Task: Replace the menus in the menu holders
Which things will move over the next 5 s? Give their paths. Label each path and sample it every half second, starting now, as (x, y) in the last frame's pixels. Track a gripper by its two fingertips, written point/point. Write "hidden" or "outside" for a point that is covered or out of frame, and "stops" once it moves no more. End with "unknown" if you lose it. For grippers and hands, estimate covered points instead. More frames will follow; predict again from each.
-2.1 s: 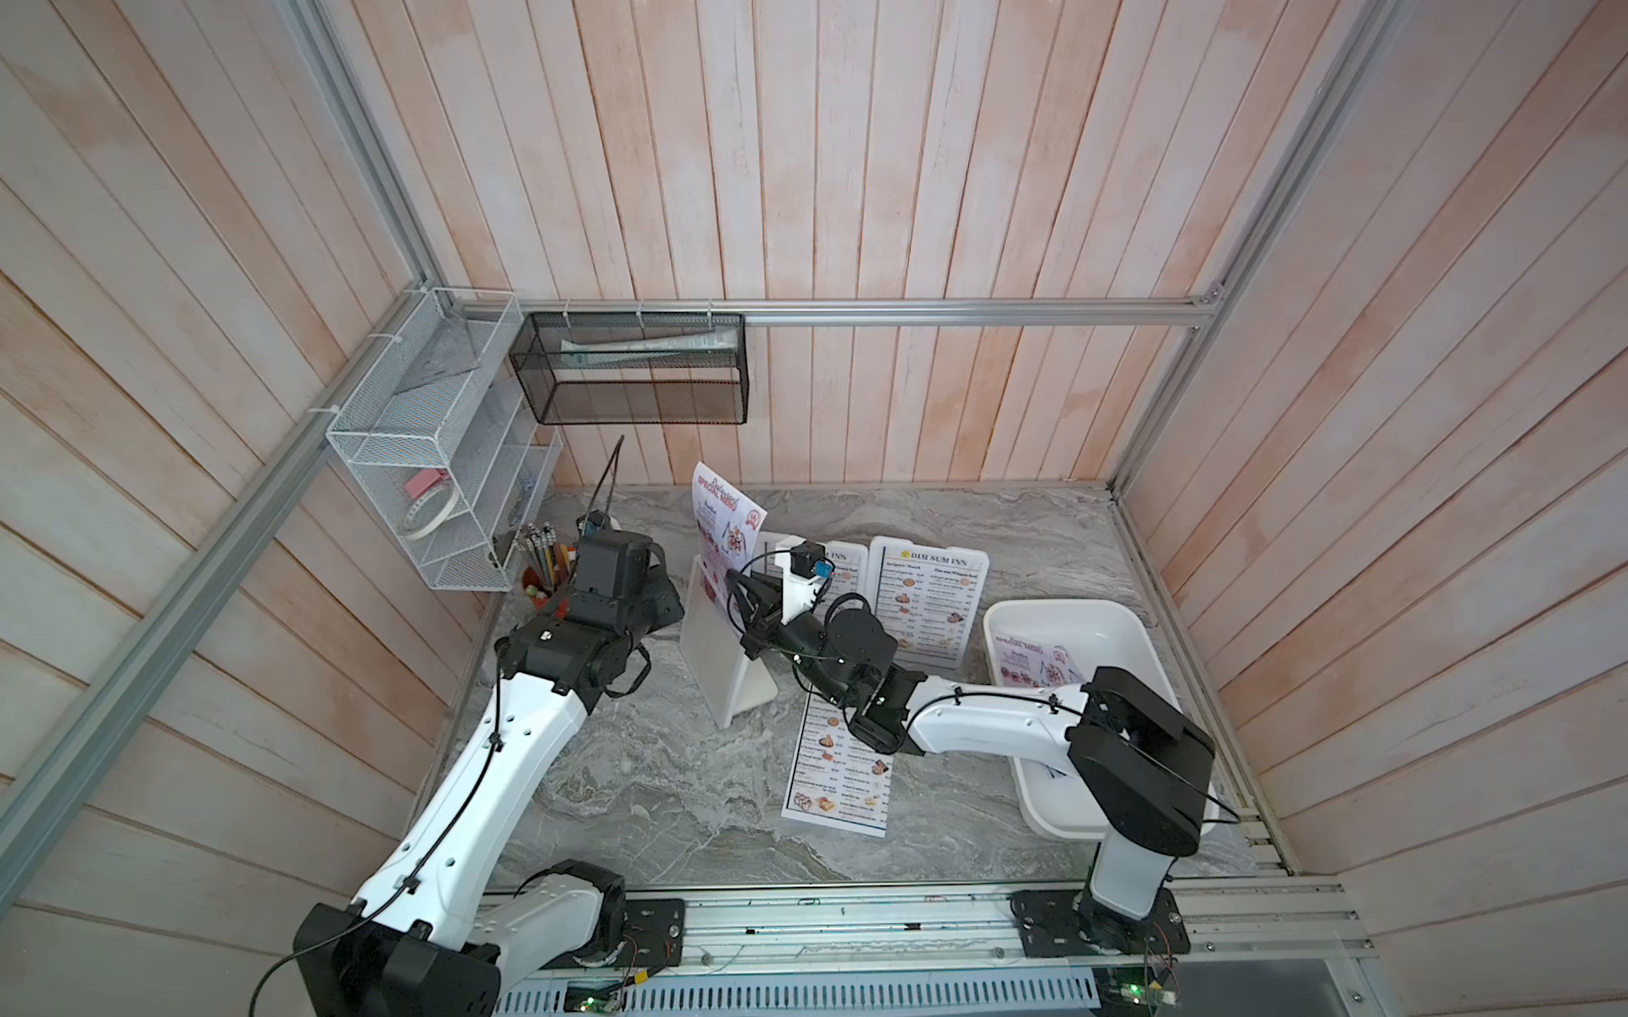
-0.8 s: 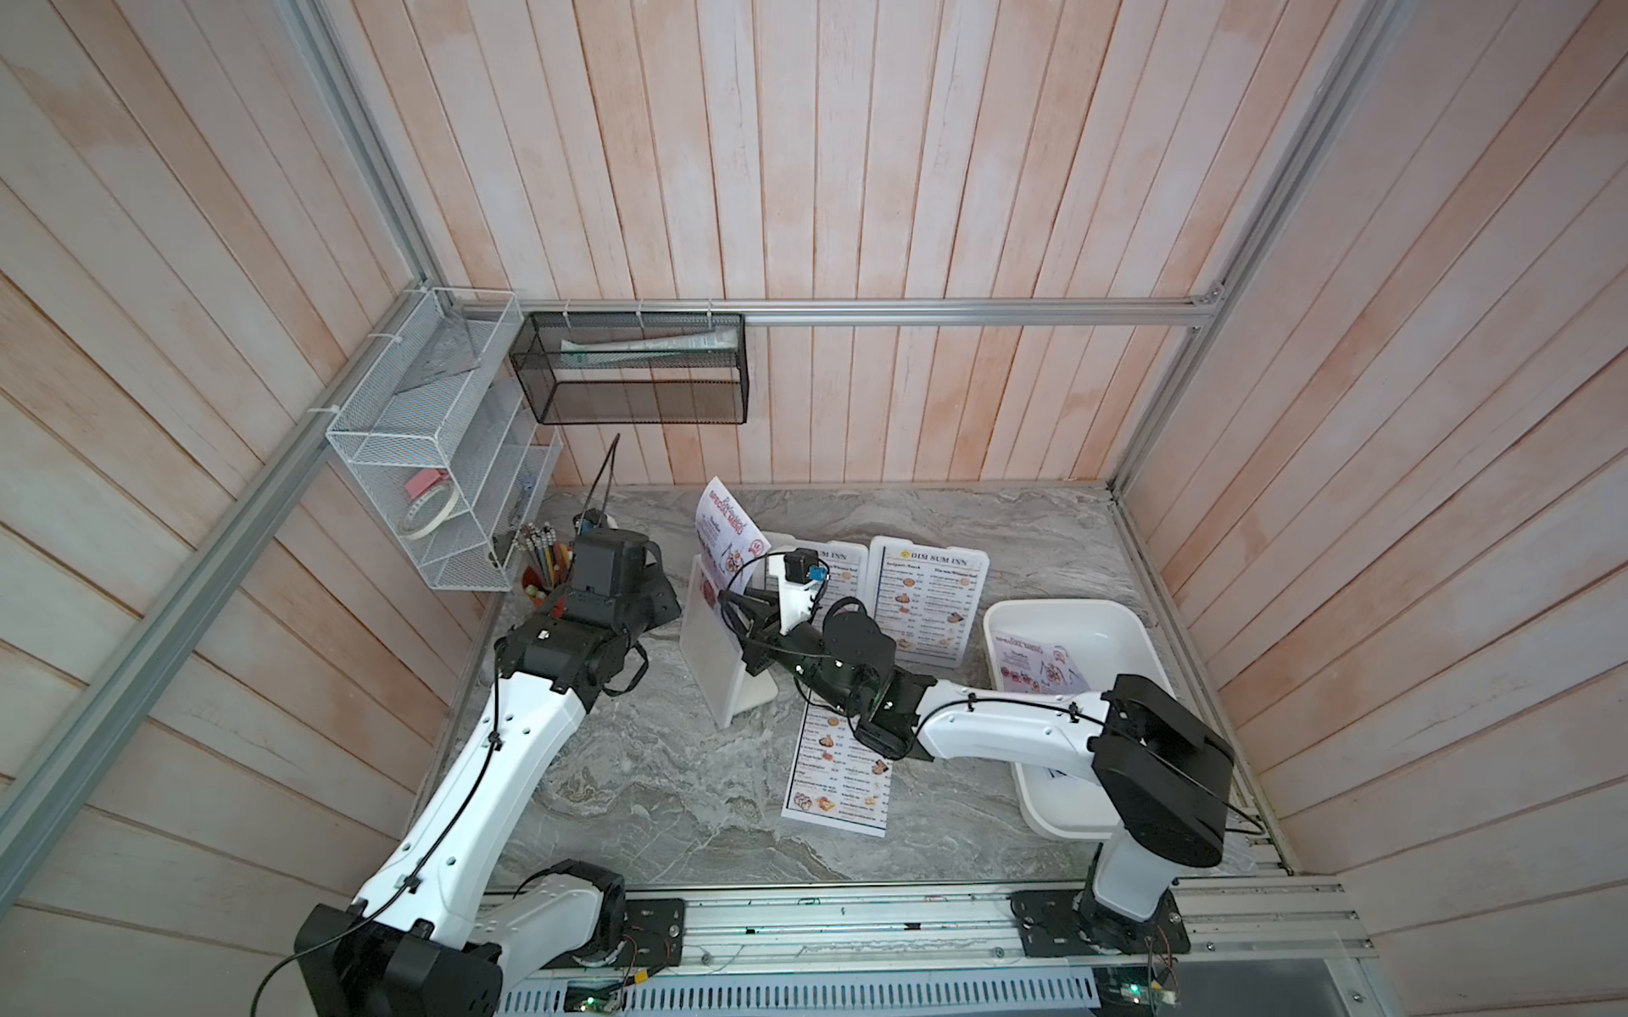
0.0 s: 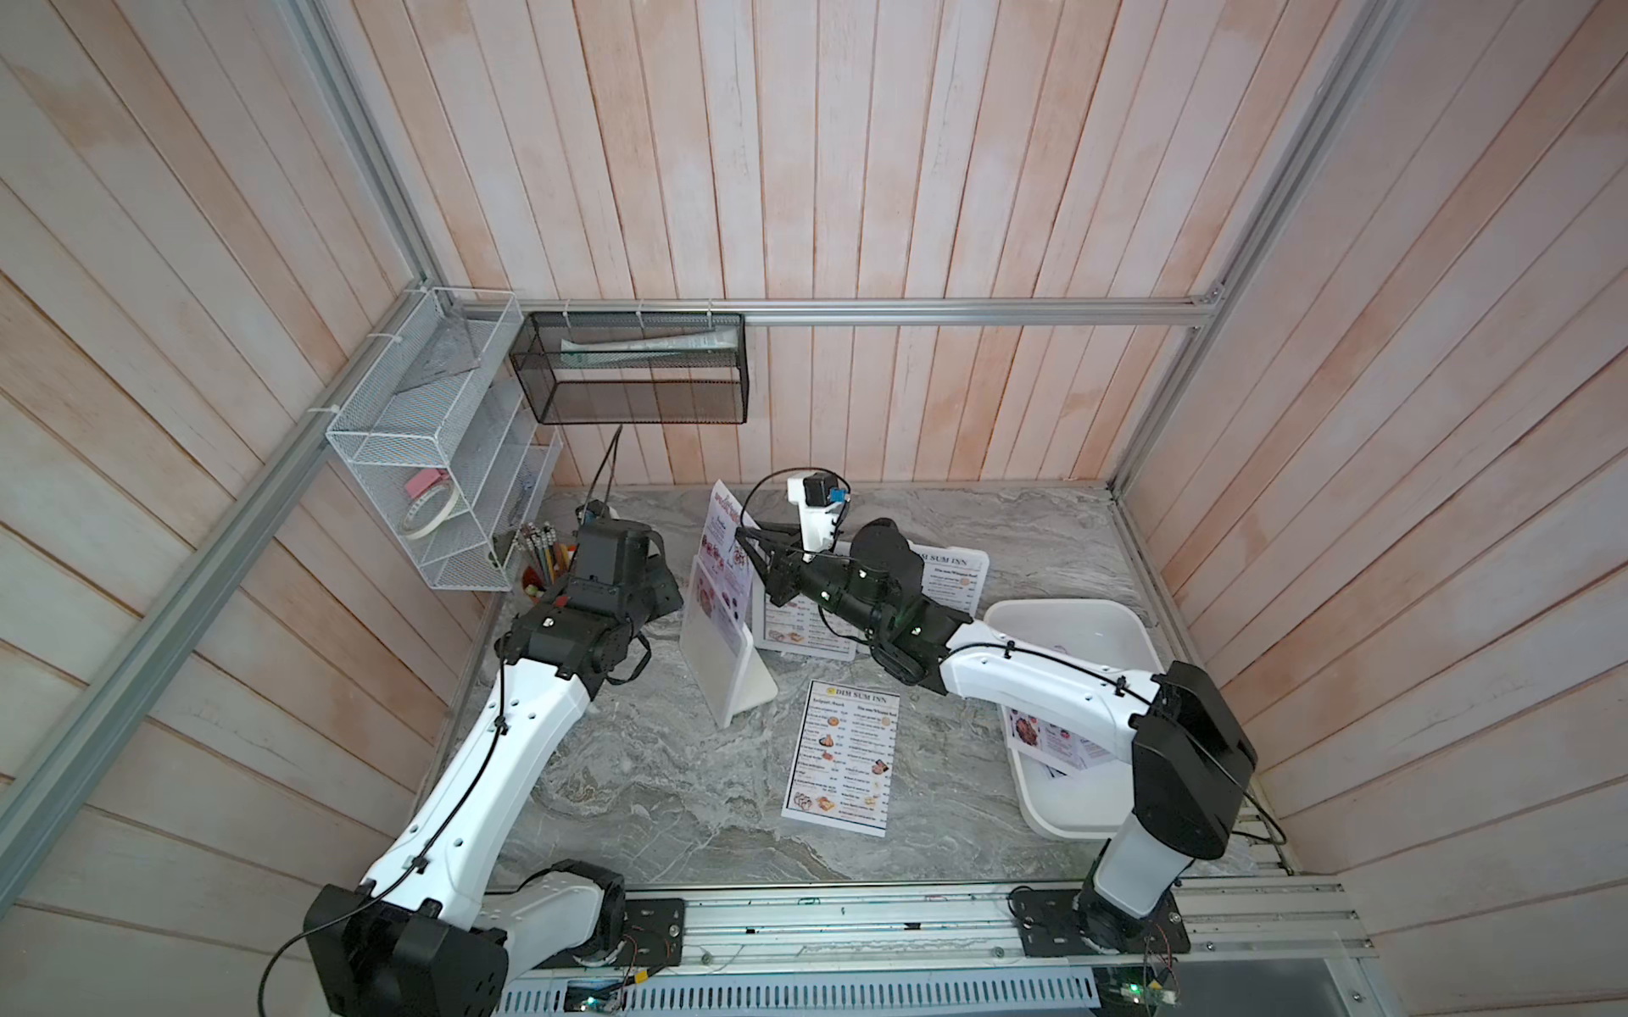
purple menu sheet: (725, 564) (720, 585) (718, 612) (716, 631) (715, 636) (715, 636) (714, 637) (702, 636) (688, 626) (692, 607) (695, 589)
white acrylic menu holder: (720, 643) (720, 643) (720, 643) (720, 643) (720, 643) (720, 643) (720, 643) (708, 641) (691, 630) (694, 611) (696, 591)
robot's left gripper: (636, 585)/(664, 573) (636, 578)/(664, 566) (638, 568)/(681, 550) (679, 572)/(734, 555) (677, 591)/(731, 576) (680, 600)/(735, 587) (618, 680)/(676, 655) (627, 718)/(683, 690) (647, 720)/(703, 694) (659, 711)/(713, 687) (692, 671)/(724, 658)
robot's right gripper: (736, 532)/(745, 528) (731, 554)/(733, 553) (716, 602)/(723, 599) (720, 606)/(730, 601) (749, 593)/(765, 585) (777, 584)/(793, 576) (727, 621)/(749, 610) (726, 638)/(739, 632) (711, 605)/(715, 604) (708, 566)/(718, 562) (703, 524)/(723, 514)

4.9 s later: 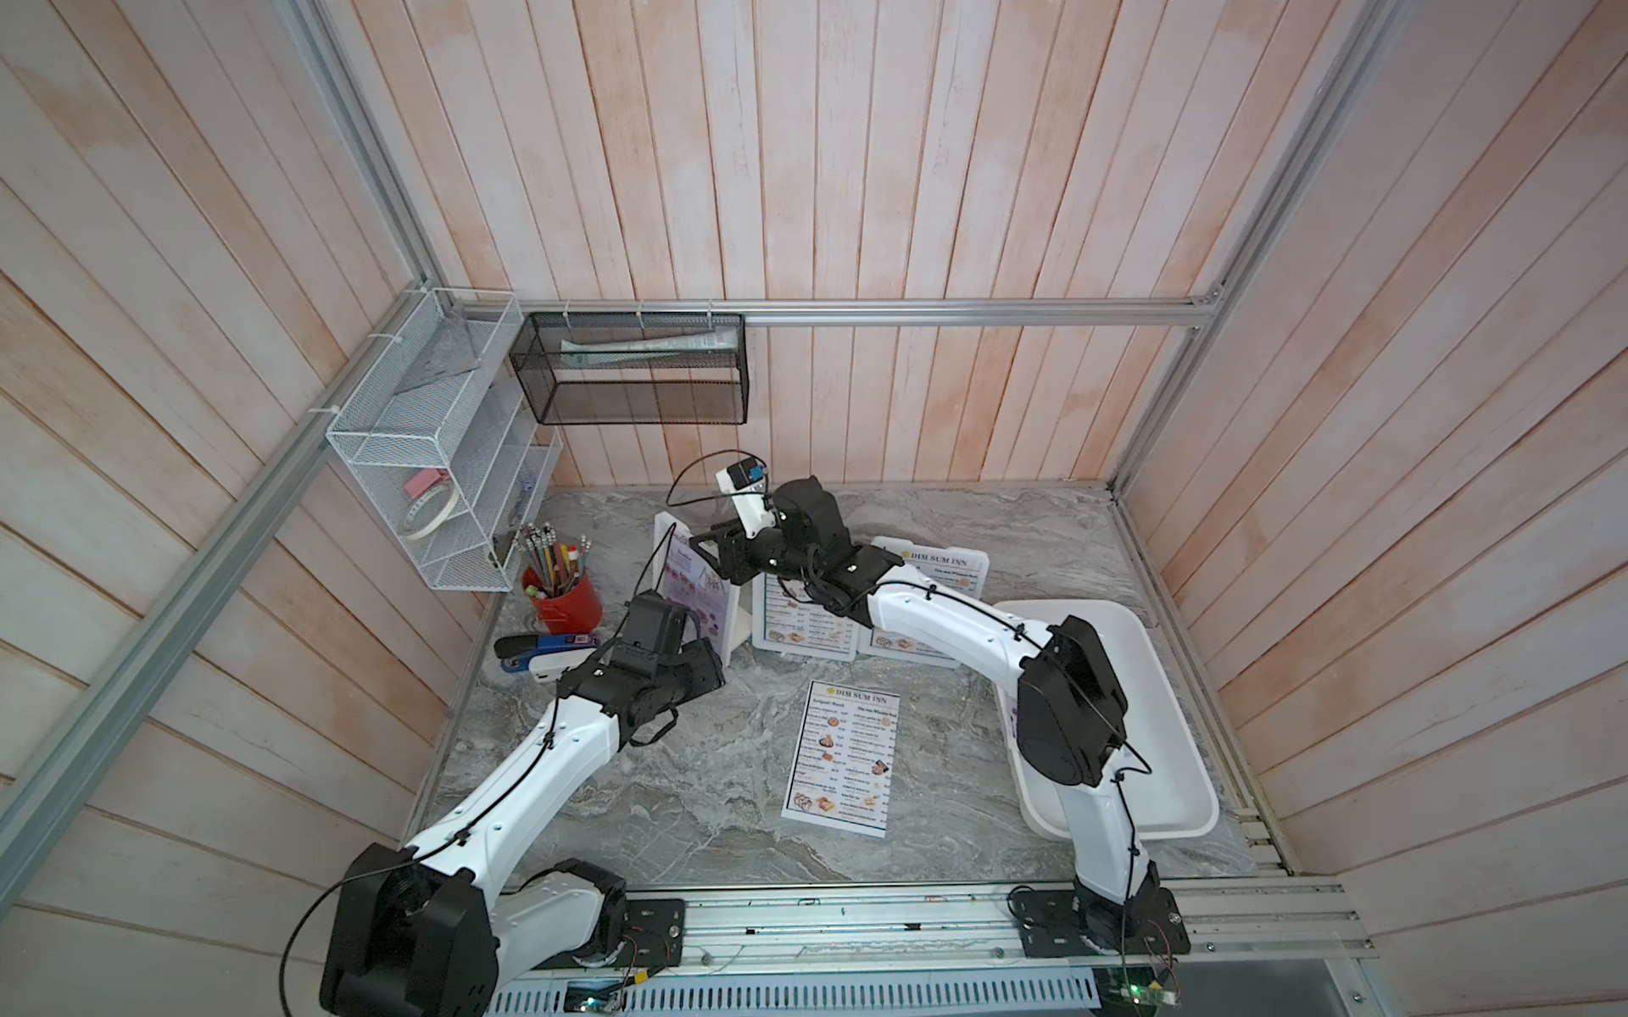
purple menu sheet: (695, 592) (695, 575) (689, 570) (667, 559) stops
white acrylic menu holder: (697, 595) (695, 575) (689, 570) (667, 559) stops
white acrylic menu holder: (809, 597) (809, 597) (809, 597) (809, 597) (809, 597) (809, 597) (809, 597) (780, 602) stops
white dim sum menu sheet: (811, 595) (811, 595) (811, 595) (811, 595) (811, 595) (811, 595) (811, 595) (781, 601) stops
robot's left gripper: (683, 678)/(719, 663) (729, 651)/(747, 646) (720, 617)/(735, 612) (704, 575)/(722, 569) (703, 567)/(732, 559) (700, 656)/(738, 646) (700, 668)/(739, 658) (698, 665)/(738, 654) (715, 628)/(752, 618) (693, 605)/(723, 596) (682, 614)/(714, 604)
robot's right gripper: (690, 541)/(710, 531) (807, 484)/(828, 479) (821, 523)/(842, 520) (826, 528)/(846, 525) (838, 544)/(860, 540) (851, 580)/(874, 576) (846, 596)/(869, 592) (809, 616)/(829, 609) (802, 622)/(820, 614) (817, 576)/(839, 570) (795, 578)/(816, 572)

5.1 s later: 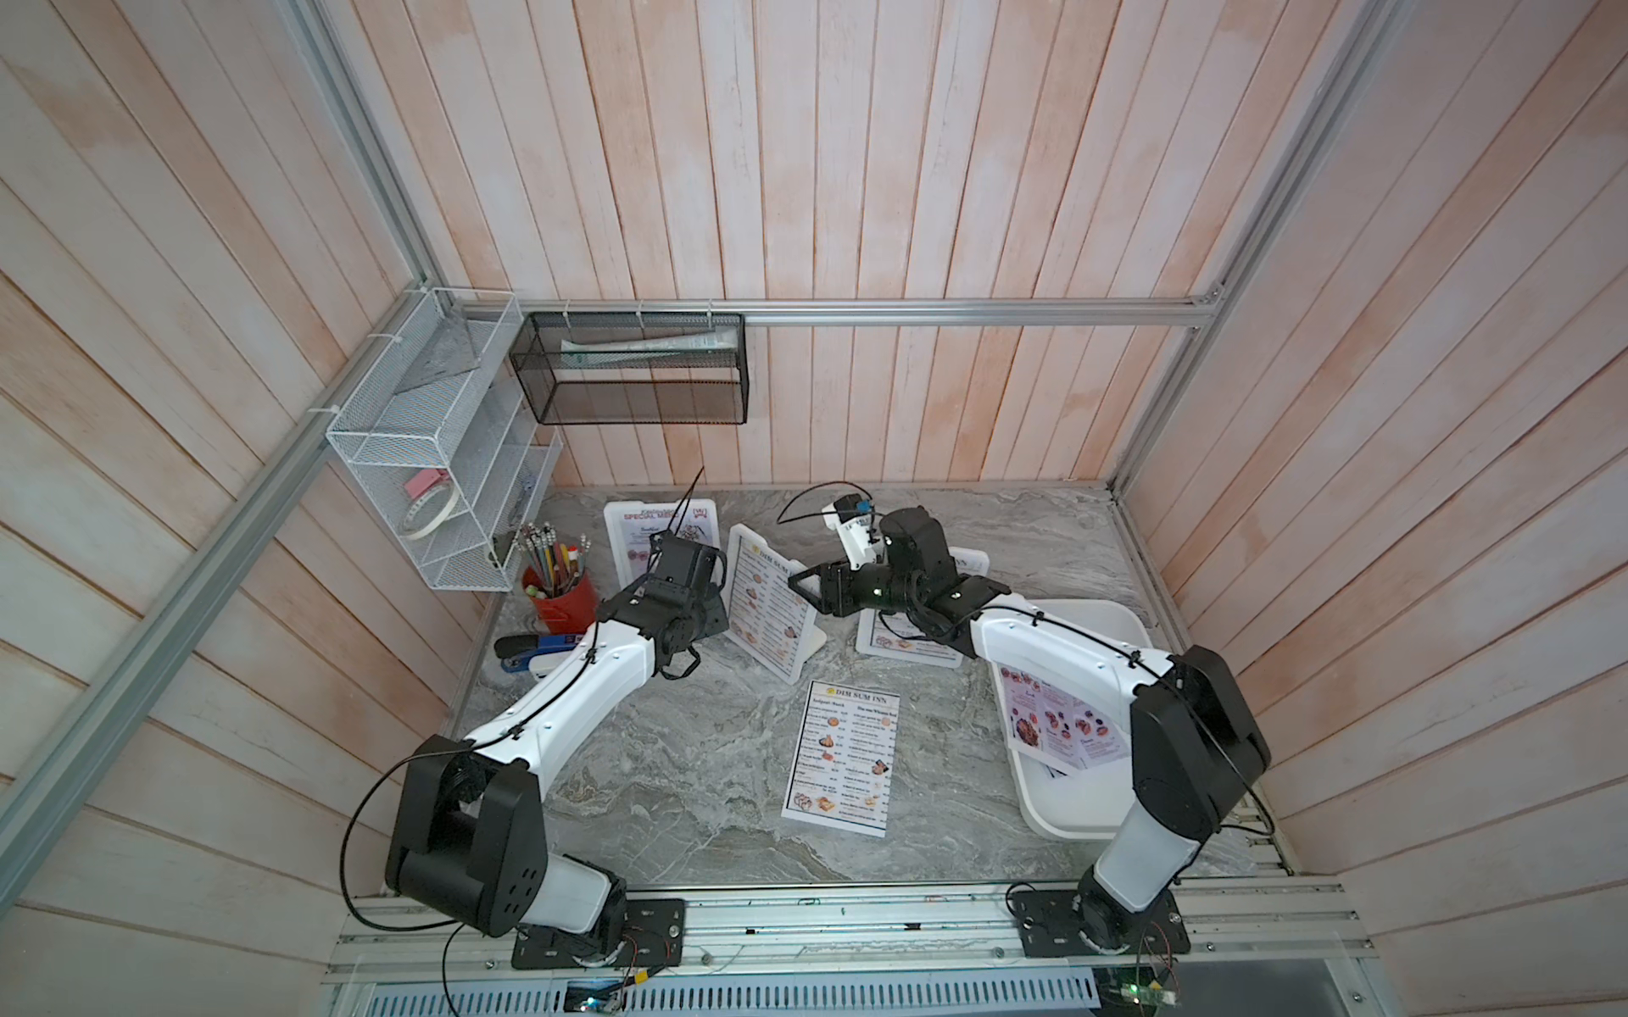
robot's right gripper: (790, 581)/(809, 575) (795, 579)/(802, 578) (806, 587)/(811, 586) (805, 594)/(827, 592) (818, 519)/(831, 517) (805, 547)/(814, 545) stops

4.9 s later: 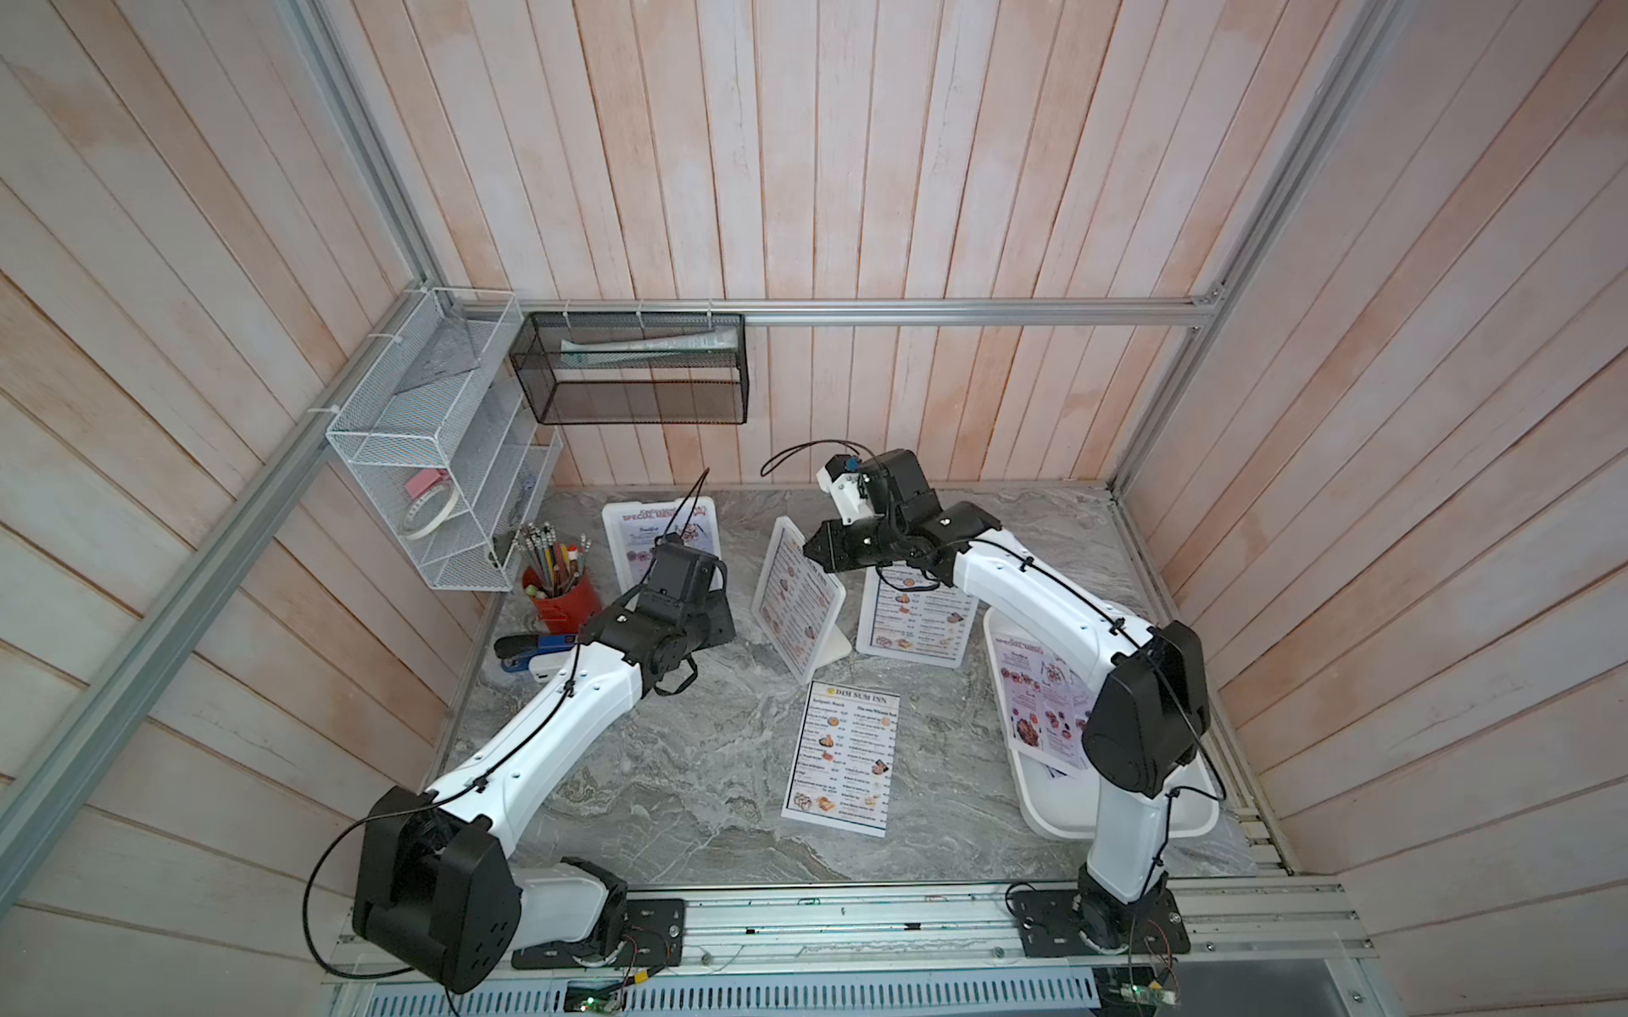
robot's right gripper: (804, 550)/(809, 550) (804, 554)/(808, 553) (808, 551)/(809, 551) (811, 544)/(814, 544) (811, 544)/(818, 543) (813, 546)/(815, 546) (814, 547)/(814, 547) (813, 535)/(813, 535) (812, 498)/(812, 498) (825, 499)/(844, 497) (829, 530)/(829, 530)

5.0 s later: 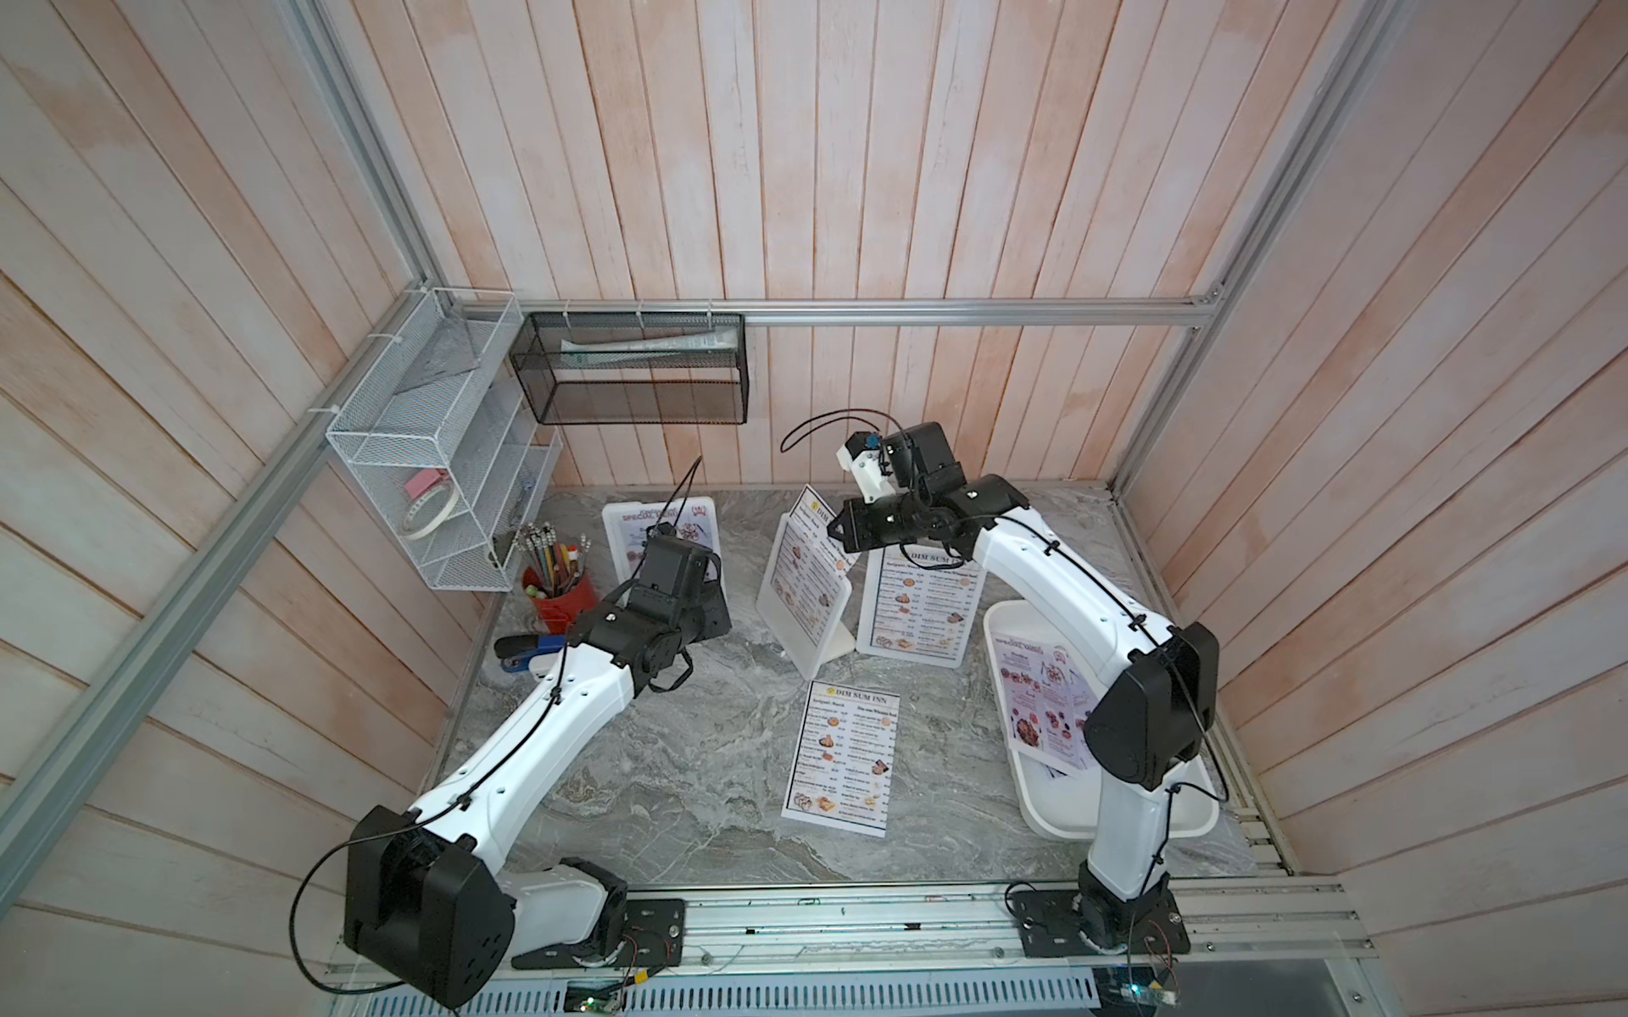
white dim sum menu sheet: (809, 564) (811, 483) (722, 614) (747, 715) (736, 717) (733, 737) stops
robot's left gripper: (683, 611)/(720, 601) (670, 600)/(710, 589) (611, 598)/(652, 575) (607, 607)/(649, 584) (601, 615)/(644, 591) (658, 611)/(704, 599) (808, 662)/(851, 675) (872, 674)/(916, 692) (885, 676)/(929, 688) (882, 664)/(926, 675) (883, 662)/(928, 672)
robot's right gripper: (829, 530)/(829, 530) (819, 466)/(819, 466) (702, 641)/(702, 641) (762, 672)/(762, 672) (750, 666)/(753, 662) (782, 536)/(803, 521) (944, 553)/(978, 555) (1044, 594)/(1074, 612) (1008, 617)/(1035, 633) (976, 597)/(1002, 607) (953, 573)/(972, 578)

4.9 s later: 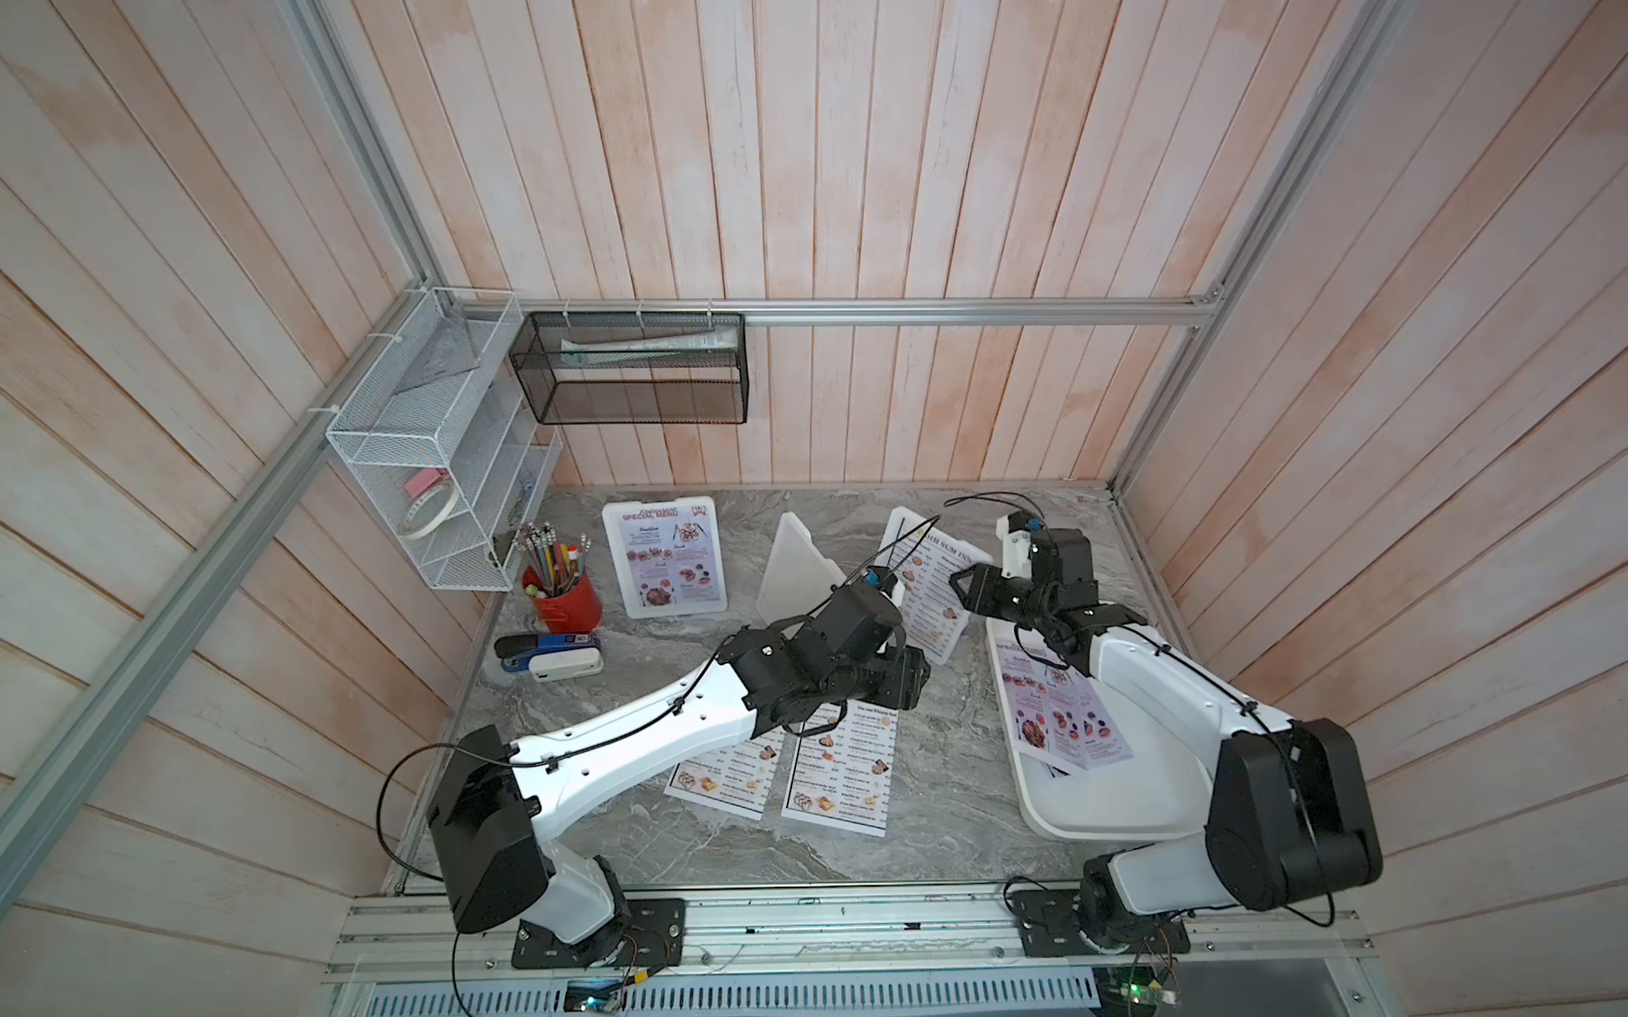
purple menu sheet: (1061, 707) (1061, 707) (1061, 707) (1059, 705) (1053, 699) (1051, 696) (1049, 693) (1033, 666) (1001, 610) (953, 550) (940, 557)
robot's left gripper: (883, 662)/(928, 672) (887, 658)/(932, 668) (928, 667)/(976, 678) (962, 714)/(1010, 723) (981, 712)/(1025, 719) (990, 705)/(1012, 708) (996, 706)/(1009, 707) (1001, 694)/(1002, 694) (994, 620)/(994, 620) (929, 534)/(930, 534) (928, 546)/(928, 546)
robot's right gripper: (953, 579)/(972, 584) (949, 544)/(978, 549) (1041, 604)/(1073, 621) (1055, 685)/(1082, 712) (1041, 678)/(1064, 702) (1035, 677)/(1056, 700) (1033, 677)/(1054, 699) (1033, 675)/(1054, 698) (1057, 581)/(1075, 596) (1000, 559)/(999, 560) (977, 561)/(972, 570)

